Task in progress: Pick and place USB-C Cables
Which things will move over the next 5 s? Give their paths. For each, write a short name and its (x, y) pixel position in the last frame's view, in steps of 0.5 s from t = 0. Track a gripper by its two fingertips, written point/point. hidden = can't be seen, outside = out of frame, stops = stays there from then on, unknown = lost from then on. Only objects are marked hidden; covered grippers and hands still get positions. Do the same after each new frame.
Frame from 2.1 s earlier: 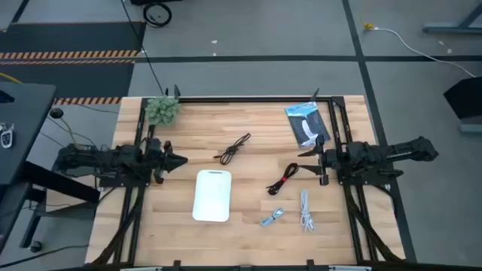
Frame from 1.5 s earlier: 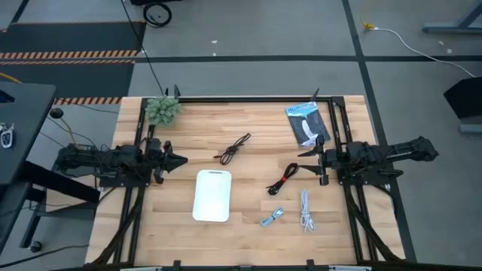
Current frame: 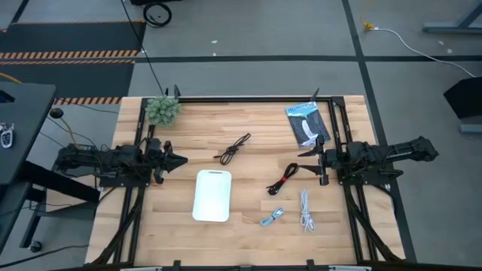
black cable with red tie: (283, 179) (283, 179) (283, 179) (283, 179) (283, 179) (283, 179) (283, 179) (283, 179) (283, 179) (283, 179) (269, 180)
right gripper: (297, 156)/(298, 166) (297, 156)/(298, 166) (297, 156)/(298, 166) (304, 143)/(304, 152) (315, 120)/(312, 129) (307, 118)/(304, 125) (294, 140)/(293, 148) (282, 164)/(286, 173) (280, 175)/(286, 182) (280, 177)/(286, 182) (268, 179)/(271, 182)

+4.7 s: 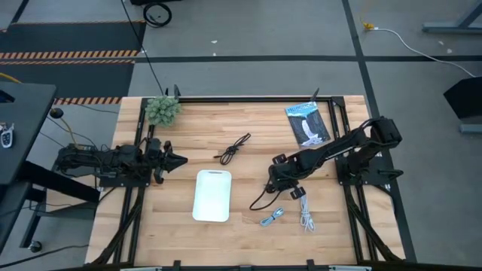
black cable with red tie: (282, 178) (261, 181) (238, 191) (215, 201) (214, 195) (219, 195) stops
right gripper: (281, 178)/(284, 181) (260, 181)/(263, 184) (236, 190)/(240, 192) (213, 199)/(217, 201) (212, 195)/(216, 196) (217, 195)/(222, 197) (218, 193)/(225, 197) (224, 163)/(232, 169) (228, 149)/(235, 156) (230, 147)/(236, 153) (231, 145)/(236, 150)

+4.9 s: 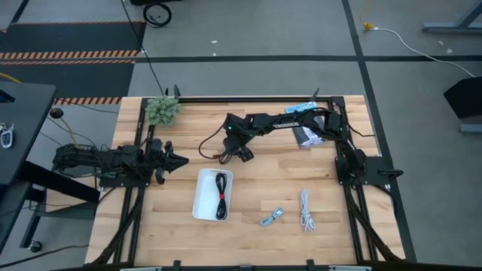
thin black cable: (233, 149) (232, 142) (231, 135) (232, 132) (240, 133) (246, 142) (243, 167) (234, 187) (227, 194) (223, 200) (218, 204)
right gripper: (231, 147)/(236, 151) (232, 140)/(235, 144) (233, 134)/(234, 138) (233, 131)/(234, 134) (241, 131)/(242, 134) (249, 139)/(249, 142) (246, 163)/(247, 166) (236, 183)/(238, 186) (228, 190)/(230, 193) (224, 195)/(227, 198) (220, 199)/(223, 201)

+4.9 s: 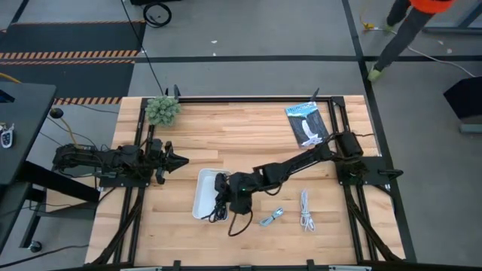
thin black cable: (219, 205) (216, 201) (212, 197) (212, 192) stops
right gripper: (221, 199)/(224, 202) (217, 196)/(220, 198) (213, 193)/(216, 195) (212, 190)/(216, 192) (212, 187)/(217, 190) (212, 184)/(218, 189) (212, 181)/(218, 188) (236, 194)/(243, 200) (261, 206)/(267, 213) (271, 214)/(276, 219) (266, 209)/(268, 212)

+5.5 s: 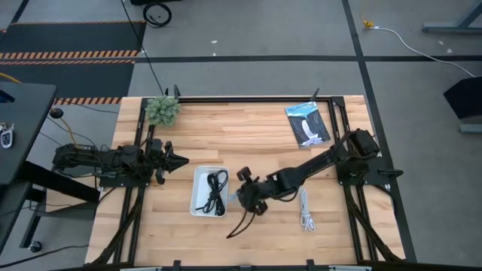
small light blue cable: (239, 193) (228, 192) (218, 191) (208, 190) stops
white bundled cable: (306, 212) (306, 212) (306, 212) (306, 212) (306, 212) (306, 212) (306, 212) (305, 212) (305, 212) (298, 209) (263, 195)
right gripper: (238, 191)/(240, 194) (227, 189)/(231, 194) (217, 188)/(221, 193) (206, 186)/(212, 193) (239, 178)/(242, 188) (286, 186)/(289, 197) (305, 204)/(314, 211) (304, 207)/(311, 212) (303, 209)/(308, 212) (296, 209)/(299, 210) (261, 195)/(265, 198)

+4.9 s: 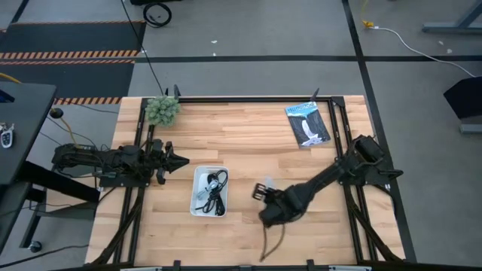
white bundled cable: (272, 198) (228, 185) (210, 191) (205, 191) (202, 191) stops
right gripper: (270, 198)/(273, 200) (227, 185)/(230, 187) (209, 188)/(211, 190) (206, 187)/(209, 194) (206, 184)/(208, 198) (215, 177)/(216, 194) (246, 167)/(247, 184) (267, 164)/(268, 176) (283, 154)/(283, 163) (293, 148)/(293, 157) (292, 151)/(292, 160)

